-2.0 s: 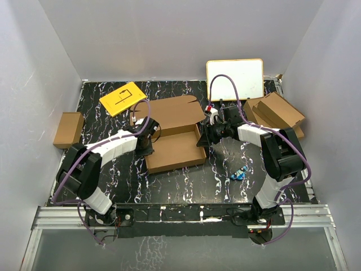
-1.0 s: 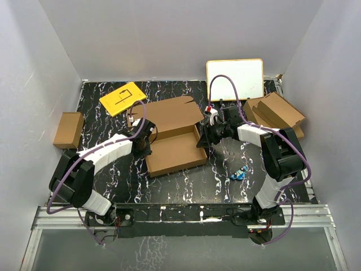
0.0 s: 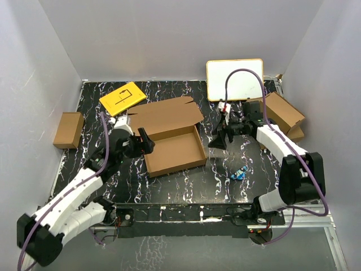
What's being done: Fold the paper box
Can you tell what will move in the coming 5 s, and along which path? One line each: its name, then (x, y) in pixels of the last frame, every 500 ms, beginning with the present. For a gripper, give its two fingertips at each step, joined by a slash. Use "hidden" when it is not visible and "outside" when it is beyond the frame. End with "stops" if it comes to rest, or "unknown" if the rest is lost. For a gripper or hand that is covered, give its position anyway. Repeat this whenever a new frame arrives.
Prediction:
small blue toy car: (239, 174) (239, 174) (238, 174) (237, 174) hidden (227, 154) (205, 151) (182, 147) (179, 149) stops
robot's left gripper: (137, 147)/(154, 143) (143, 143)/(158, 140) (144, 143)/(158, 140) (143, 143)/(157, 140) (142, 143)/(157, 140) (140, 144)/(155, 142) (136, 144)/(153, 140) (133, 146)/(150, 141) (134, 144)/(151, 140) (120, 133)/(132, 123) (125, 133)/(130, 122)
robot's right gripper: (207, 145)/(211, 134) (222, 171)/(216, 151) (241, 185)/(232, 168) (241, 181)/(234, 167) (241, 180)/(237, 173) (227, 161)/(225, 153) (179, 147)/(180, 141) (175, 155)/(180, 144) (177, 144)/(182, 130) (207, 135)/(212, 127) (207, 135)/(211, 128)

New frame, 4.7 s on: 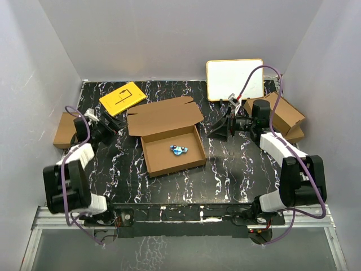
brown cardboard box with hinged lid: (170, 135) (170, 135) (170, 136) (173, 137) (176, 138) (178, 138) (179, 138) (180, 138) (182, 137) (183, 135) (182, 133)
small blue toy car: (179, 150) (179, 150) (179, 150) (181, 157) (184, 163) (185, 166) (186, 166) (188, 164) (192, 161) (193, 160) (191, 158)
robot's left gripper: (119, 135)/(127, 123) (126, 128)/(130, 119) (133, 125)/(134, 122) (134, 118)/(134, 118) (142, 125)/(143, 126) (143, 125)/(144, 126) (144, 125)/(144, 125) (144, 125)/(145, 126) (140, 120)/(148, 124) (139, 116)/(146, 119) (144, 118)/(145, 118)
robot's right gripper: (207, 135)/(211, 127) (207, 136)/(211, 128) (209, 135)/(212, 129) (212, 134)/(216, 127) (217, 125)/(224, 117) (217, 121)/(223, 112) (215, 117)/(218, 112) (216, 115)/(216, 114) (219, 113)/(219, 113) stops

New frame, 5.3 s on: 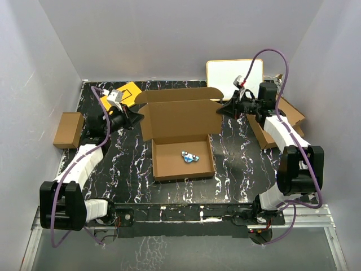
brown cardboard box with hinged lid: (181, 132) (177, 120) (177, 119) (177, 124) stops
small blue toy car: (190, 157) (189, 143) (190, 142) (188, 148) (186, 149) (186, 149) (186, 149) (186, 150) (186, 150) (185, 149) (182, 150)
robot's left gripper: (143, 115)/(144, 115) (141, 106)/(141, 106) (140, 109)/(144, 109) (124, 132)/(136, 129) (133, 152)/(139, 145) (140, 152)/(144, 144) (143, 148)/(145, 142) (145, 148)/(149, 142) (149, 147)/(155, 143) (150, 147)/(155, 145) (149, 147)/(152, 147)
robot's right gripper: (216, 110)/(216, 110) (205, 92)/(206, 92) (207, 99)/(208, 99) (213, 103)/(213, 103) (212, 104)/(213, 104) stops

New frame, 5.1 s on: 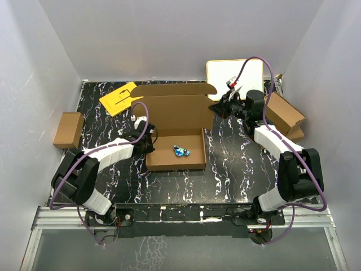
robot's left gripper: (147, 149)/(148, 149) (144, 148)/(146, 148) (139, 150)/(145, 149) (138, 149)/(146, 148) (139, 148)/(144, 148) (142, 148)/(143, 148) (139, 143)/(145, 143) (142, 143)/(144, 143) (140, 143)/(147, 143) (131, 136)/(148, 133) (118, 116)/(133, 115)

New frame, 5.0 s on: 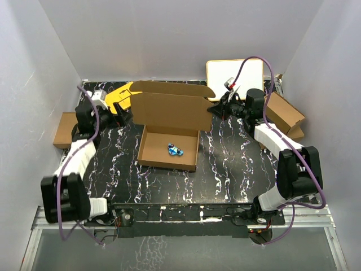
brown cardboard box with hinged lid: (170, 124) (170, 124) (171, 123) (176, 120) (180, 116) (182, 114) (183, 113) (184, 114) (185, 117) (185, 121) (186, 126)
small blue toy car: (175, 150) (175, 150) (176, 150) (182, 147) (186, 141) (188, 138) (189, 136) (189, 135) (190, 138) (190, 140) (191, 141)
robot's left gripper: (119, 116)/(133, 115) (125, 105)/(135, 106) (136, 105)/(137, 106) (145, 106)/(146, 106) (149, 104)/(150, 104) (152, 97)/(153, 97) (155, 99)/(156, 98) (157, 103)/(158, 103) (158, 108)/(159, 108) (158, 112)/(159, 112) (158, 116)/(159, 116)
robot's right gripper: (207, 109)/(208, 109) (206, 108)/(207, 108) (206, 107)/(206, 106) (208, 102)/(209, 102) (209, 98)/(209, 98) (208, 93)/(209, 92) (210, 92)/(211, 92) (212, 99)/(213, 99) (212, 101)/(213, 101) (213, 107)/(214, 107) (213, 112)/(214, 112)

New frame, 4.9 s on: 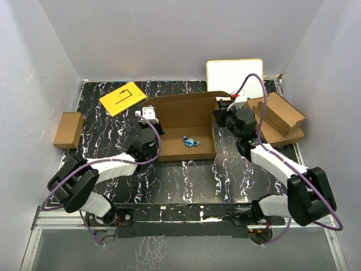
brown cardboard box with hinged lid: (186, 125) (187, 132) (187, 137) (187, 140) (187, 142) (186, 143) (186, 143) (186, 144) stops
robot's left gripper: (158, 116)/(159, 116) (158, 119)/(159, 119) (159, 126)/(160, 126) (160, 130)/(163, 131) (158, 140)/(171, 145) (155, 125)/(169, 137) (167, 116)/(177, 117) (170, 125)/(178, 126) (169, 134)/(177, 134) (169, 138)/(176, 138) (170, 138)/(177, 138)
robot's right gripper: (213, 111)/(214, 111) (213, 116)/(214, 115) (214, 125)/(215, 125) (216, 130)/(217, 129) (215, 132)/(216, 131) (214, 132)/(215, 132) (213, 134)/(215, 134) (214, 140)/(220, 137) (227, 152)/(234, 143) (231, 158)/(235, 144) (218, 146)/(220, 140)

